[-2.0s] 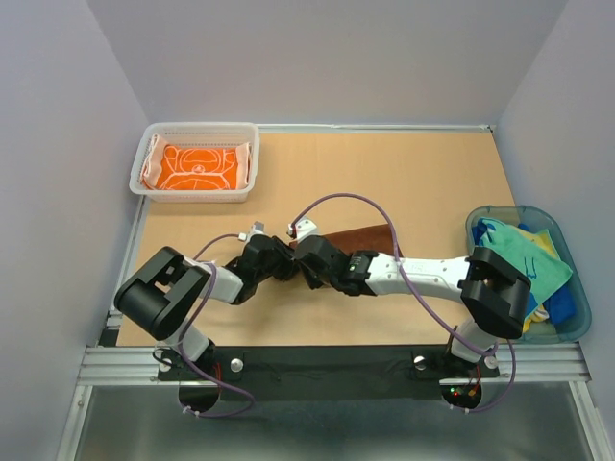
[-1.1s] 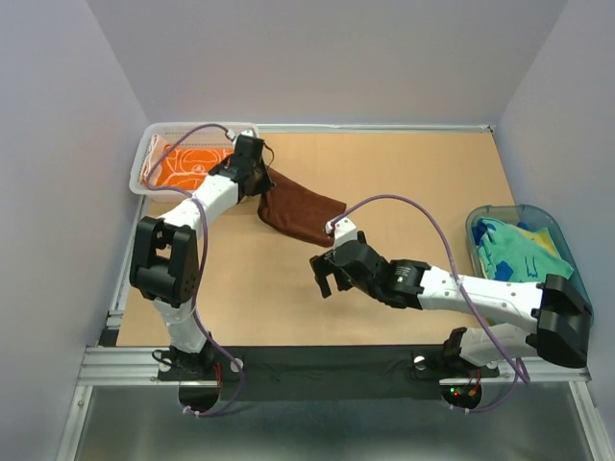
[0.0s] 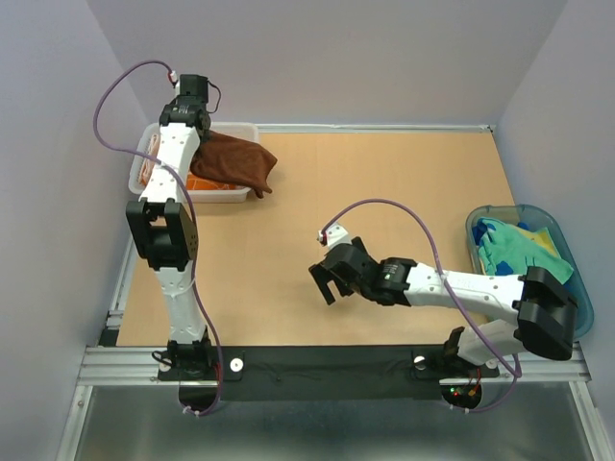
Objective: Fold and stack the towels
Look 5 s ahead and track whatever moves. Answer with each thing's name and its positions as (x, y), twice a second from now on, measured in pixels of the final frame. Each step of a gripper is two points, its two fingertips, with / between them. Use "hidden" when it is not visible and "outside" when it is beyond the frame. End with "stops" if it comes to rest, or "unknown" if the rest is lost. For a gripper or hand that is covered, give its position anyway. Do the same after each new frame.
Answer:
folded brown towel: (234, 162) (220, 162) (206, 169) (199, 169) stops
green, blue and yellow Happy towel: (522, 257) (522, 257) (522, 257) (522, 257) (522, 258) (522, 261) (522, 261) (519, 258) (512, 253) stops
robot's left gripper: (191, 143)/(191, 143) (179, 141)/(179, 141) (179, 155)/(179, 155) (146, 162)/(165, 158) (153, 156)/(183, 147) (219, 209)/(249, 210) (232, 219)/(260, 221) (236, 222)/(264, 225) stops
robot's right gripper: (323, 286)/(350, 268) (326, 289)/(353, 270) (329, 290)/(355, 271) (329, 290)/(355, 271) (350, 254)/(380, 243) (479, 207)/(509, 226) (502, 248)/(512, 263) (514, 243)/(515, 244) (485, 223)/(496, 232) (512, 224)/(530, 246) (513, 240)/(522, 262)

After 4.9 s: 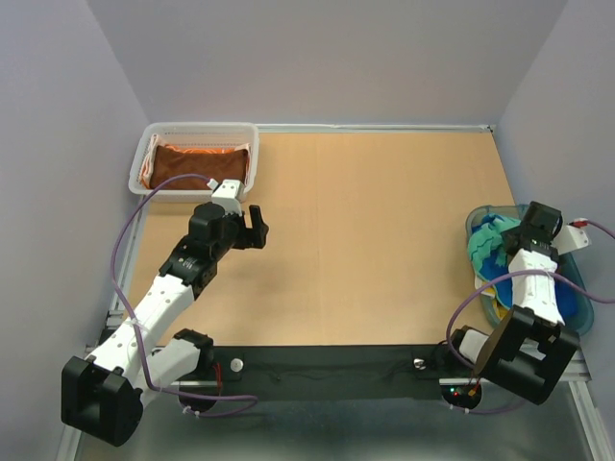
green, blue and yellow Happy towel: (511, 254) (506, 245) (507, 205) (420, 189) (343, 244) (332, 277) (332, 277) (332, 275) (332, 262) (337, 254) (338, 252)
robot's left gripper: (240, 224)/(267, 227) (241, 224)/(268, 227) (241, 224)/(268, 227) (239, 224)/(266, 227) (243, 226)/(269, 227) (266, 248)/(290, 247) (274, 255)/(296, 252) (277, 268)/(298, 266) (290, 281)/(311, 281) (288, 276)/(310, 276) (304, 246)/(327, 248)
robot's right gripper: (514, 241)/(524, 263) (518, 249)/(518, 249) (540, 179)/(540, 179) (432, 122)/(432, 122) (347, 298)/(361, 293) (336, 260)/(349, 254) (308, 266)/(320, 261) (312, 264)/(312, 264) (329, 217)/(329, 217) (367, 174)/(380, 168) (378, 202)/(397, 198)

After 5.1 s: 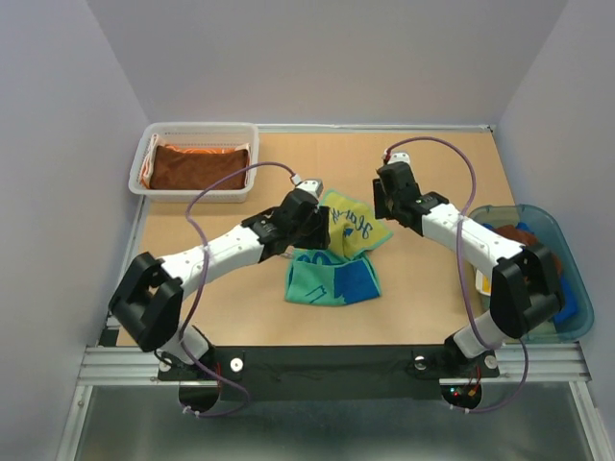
green, blue and yellow Happy towel: (338, 252) (338, 252) (340, 274) (340, 282) (340, 282) (340, 282) (340, 281) (340, 280) (340, 279) (337, 245) (332, 157)
robot's left gripper: (312, 238)/(329, 240) (310, 269)/(319, 271) (313, 306)/(322, 308) (308, 287)/(331, 292) (285, 234)/(309, 235) (287, 218)/(308, 220) (287, 220)/(306, 222) (294, 215)/(306, 216) (302, 214)/(302, 214) (296, 183)/(296, 183) (289, 118)/(289, 118)
robot's right gripper: (380, 208)/(397, 206) (372, 224)/(378, 224) (362, 223)/(368, 223) (363, 208)/(377, 204) (377, 208)/(388, 206) (373, 215)/(383, 214) (376, 214)/(377, 213) (376, 214)/(376, 214) (375, 214)/(375, 214) (378, 173)/(378, 173) (411, 115)/(411, 115)

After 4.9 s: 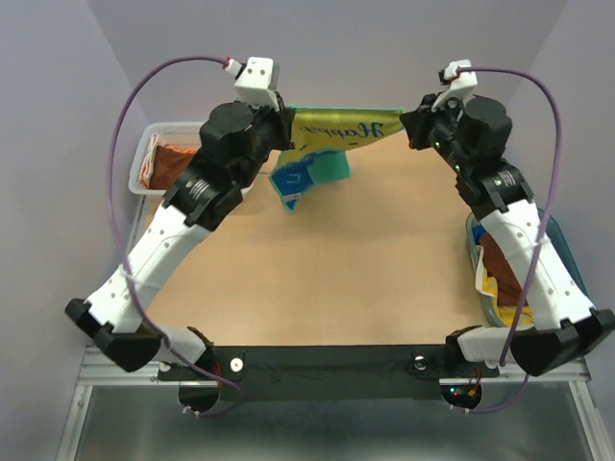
green, blue and yellow Happy towel: (329, 149) (346, 190) (339, 229) (330, 228) (321, 227) (314, 230) (313, 240) (313, 243) stops
robot's left gripper: (291, 109)/(291, 109) (279, 150)/(279, 150) (280, 126)/(280, 126) (282, 141)/(282, 141) (277, 148)/(277, 148) (271, 173)/(271, 173) (271, 203)/(271, 203) (269, 208)/(269, 208) (270, 221)/(270, 221) (271, 226)/(271, 226) (271, 218)/(271, 218)
robot's right gripper: (405, 114)/(405, 114) (422, 147)/(422, 147) (399, 125)/(399, 125) (369, 143)/(369, 143) (363, 160)/(363, 160) (361, 183)/(361, 183) (361, 211)/(361, 211) (360, 220)/(360, 220) (361, 231)/(361, 231) (361, 241)/(361, 241) (360, 241)/(360, 241)

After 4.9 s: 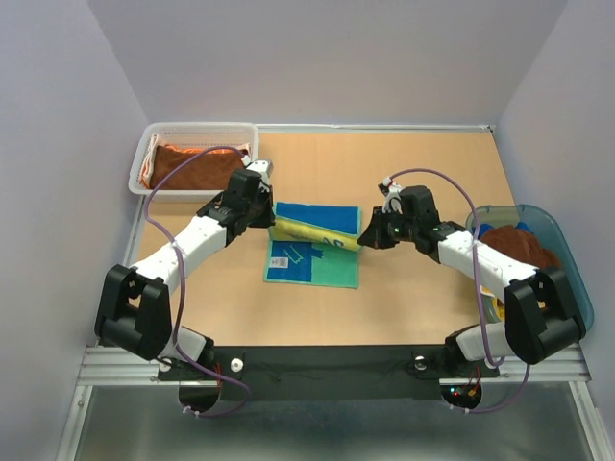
robot's left gripper: (272, 217)/(272, 217) (272, 229)/(272, 229) (247, 243)/(261, 242) (254, 257)/(270, 253) (273, 274)/(282, 272) (276, 278)/(286, 276) (278, 284)/(288, 282) (285, 284)/(286, 284) (285, 282)/(285, 282) (280, 255)/(280, 255) (270, 262)/(270, 262)
robot's right gripper: (360, 241)/(360, 241) (361, 246)/(361, 246) (364, 268)/(369, 267) (358, 267)/(369, 265) (365, 266)/(377, 267) (362, 273)/(373, 276) (360, 276)/(370, 280) (361, 277)/(369, 280) (368, 280)/(368, 280) (365, 266)/(365, 266) (362, 263)/(362, 263)

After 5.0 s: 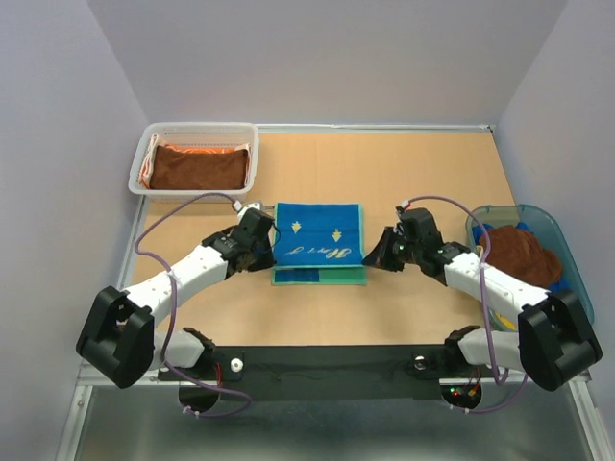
green, blue and yellow Happy towel: (318, 243) (319, 246) (320, 248) (321, 248) (325, 258) (330, 268) stops
robot's left gripper: (270, 263)/(270, 263) (274, 277)/(274, 277) (257, 273)/(274, 269) (276, 273)/(285, 271) (288, 299)/(296, 297) (287, 277)/(298, 273) (298, 217)/(307, 212) (312, 213)/(319, 209) (302, 232)/(308, 228) (295, 235)/(300, 230) (295, 227)/(300, 224)
robot's right gripper: (362, 263)/(362, 263) (364, 288)/(364, 288) (361, 271)/(369, 273) (349, 283)/(355, 284) (359, 293)/(366, 294) (348, 259)/(370, 262) (325, 208)/(346, 212) (322, 205)/(341, 210) (328, 215)/(346, 222) (352, 211)/(367, 219) (356, 206)/(364, 206)

